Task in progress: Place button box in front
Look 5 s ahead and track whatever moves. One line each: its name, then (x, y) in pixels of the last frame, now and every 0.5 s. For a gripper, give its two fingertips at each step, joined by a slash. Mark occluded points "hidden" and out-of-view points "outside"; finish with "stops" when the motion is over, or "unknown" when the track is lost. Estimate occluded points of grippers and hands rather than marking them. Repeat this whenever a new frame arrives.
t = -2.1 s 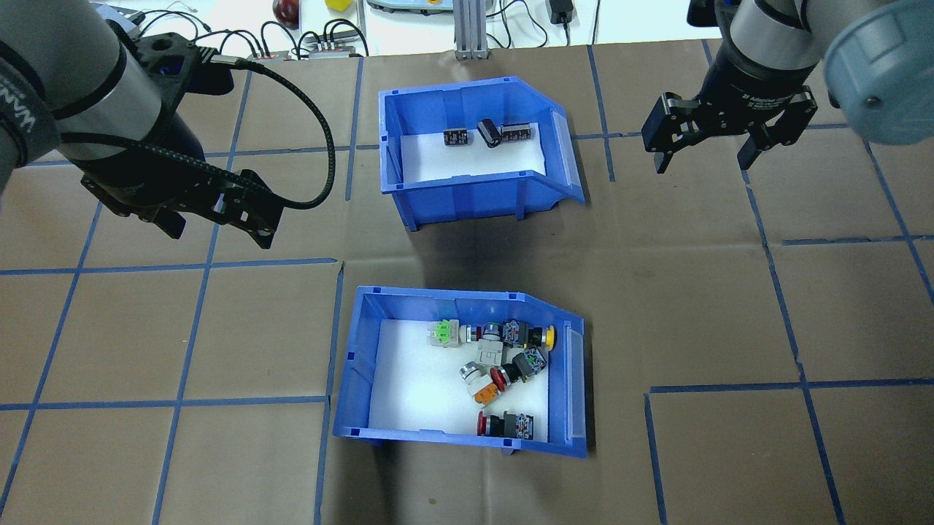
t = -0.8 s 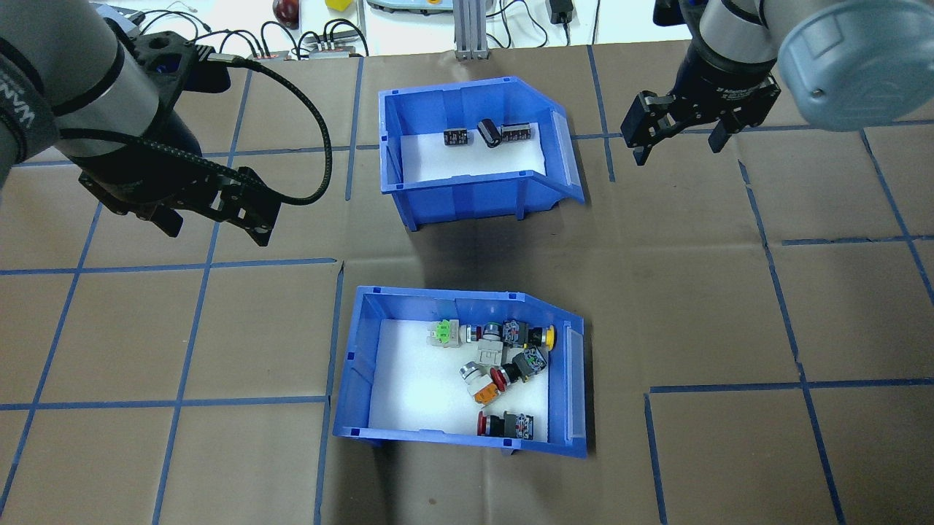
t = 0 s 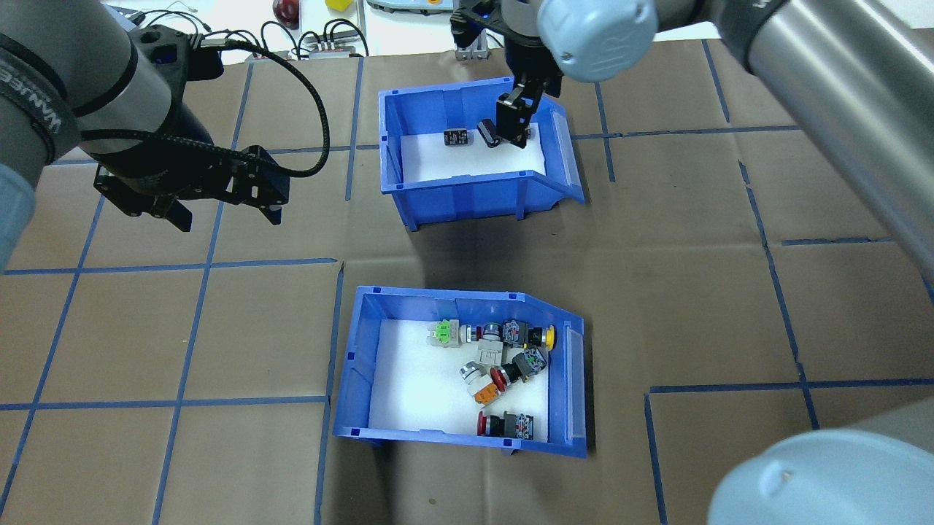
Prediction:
blue bin with push buttons: (461, 370) (461, 370) (461, 370) (461, 370) (461, 370) (461, 370) (461, 370) (461, 370) (462, 369) (467, 355) (452, 283)
blue bin with black capacitors: (479, 153) (479, 153) (479, 153) (479, 153) (478, 151) (497, 123) (543, 78) (646, 62) (724, 93) (736, 156) (743, 166)
robot's left gripper: (193, 223)/(275, 217) (230, 308)/(298, 262) (310, 409)/(344, 338) (373, 472)/(391, 394) (398, 484)/(413, 410) (406, 473)/(422, 404) (412, 480)/(426, 413) (423, 468)/(434, 414) (438, 436)/(438, 435) (441, 422)/(441, 422) (421, 349)/(421, 349)
robot's right gripper: (520, 144)/(552, 99) (466, 165)/(474, 114) (467, 188)/(466, 142) (471, 204)/(470, 176) (463, 193)/(463, 188) (462, 170)/(462, 167) (526, 115)/(526, 112) (645, 93)/(644, 90) (732, 133)/(731, 130) (742, 196)/(741, 192) (746, 207)/(745, 203)

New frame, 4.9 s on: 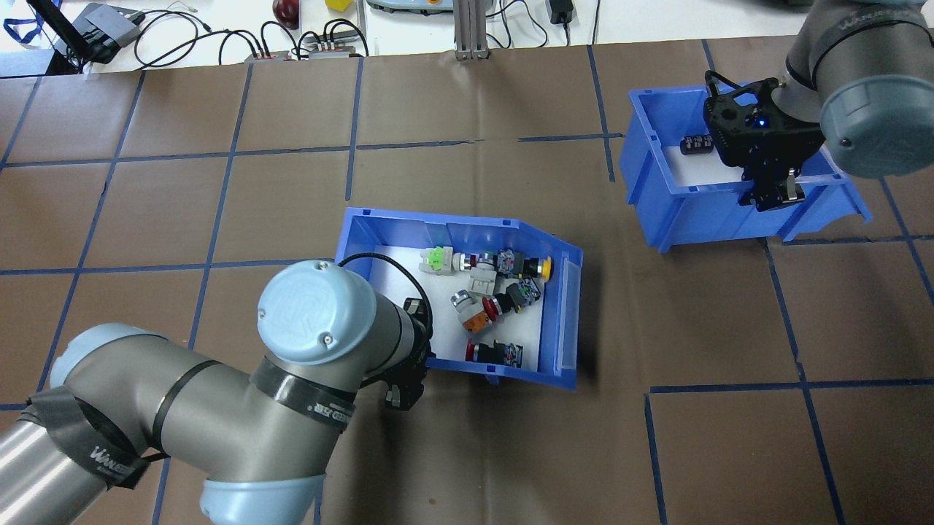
blue bin with push buttons: (455, 298) (436, 220) (453, 151) (466, 141) (479, 151) (486, 159) (484, 155) stops
blue bin with black capacitors: (741, 166) (748, 165) (752, 169) (754, 173) (754, 198) (751, 232) (744, 264) (716, 286) (688, 296) (632, 307) (563, 320)
robot's left gripper: (429, 364)/(429, 364) (410, 279)/(410, 279) (440, 204)/(440, 204) (454, 189)/(454, 189) (467, 198)/(467, 198) (470, 204)/(470, 202) (469, 202)/(469, 196) (456, 217)/(461, 169) (444, 186)/(451, 136) (374, 156)/(410, 107) (243, 161)/(320, 135)
robot's right gripper: (746, 207)/(744, 203) (746, 208)/(745, 204) (748, 214)/(747, 210) (750, 218)/(749, 213) (749, 243)/(748, 239) (746, 285)/(745, 280) (737, 321)/(736, 315) (701, 344)/(700, 338) (669, 355)/(668, 349) (607, 371)/(607, 364) (533, 387)/(533, 380)

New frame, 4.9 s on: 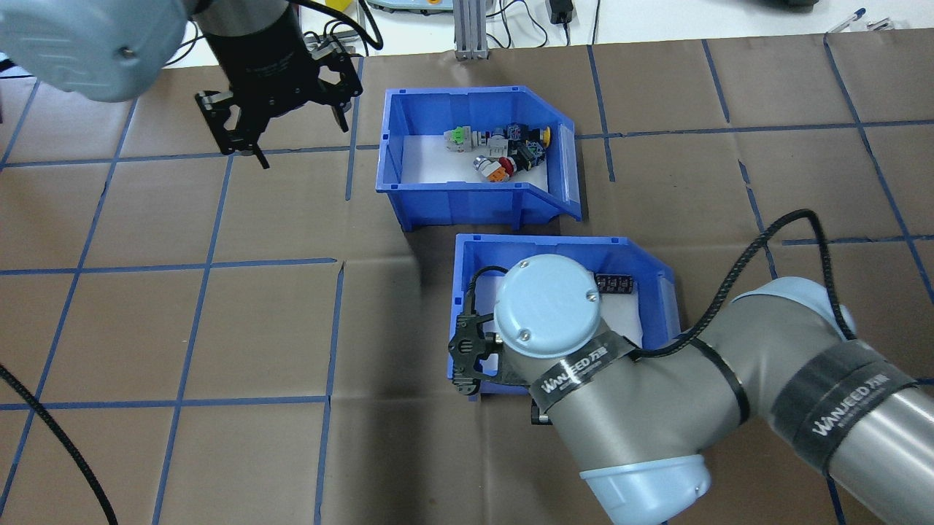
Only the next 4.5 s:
blue bin with black capacitors: (566, 318) (546, 328) (538, 336) stops
robot's left gripper: (266, 161)/(338, 129) (197, 197)/(278, 200) (202, 224)/(275, 239) (189, 217)/(266, 231) (185, 221)/(264, 232) (186, 223)/(265, 232) (185, 223)/(264, 230) (175, 216)/(256, 223) (175, 212)/(257, 216) (181, 210)/(261, 215)
robot's right gripper: (543, 384)/(543, 377) (517, 396)/(517, 387) (512, 429)/(513, 362) (515, 422)/(516, 352) (559, 354)/(573, 284) (634, 260)/(673, 203) (656, 215)/(724, 191) (655, 169)/(732, 167) (657, 161)/(735, 163) (657, 161)/(736, 163)

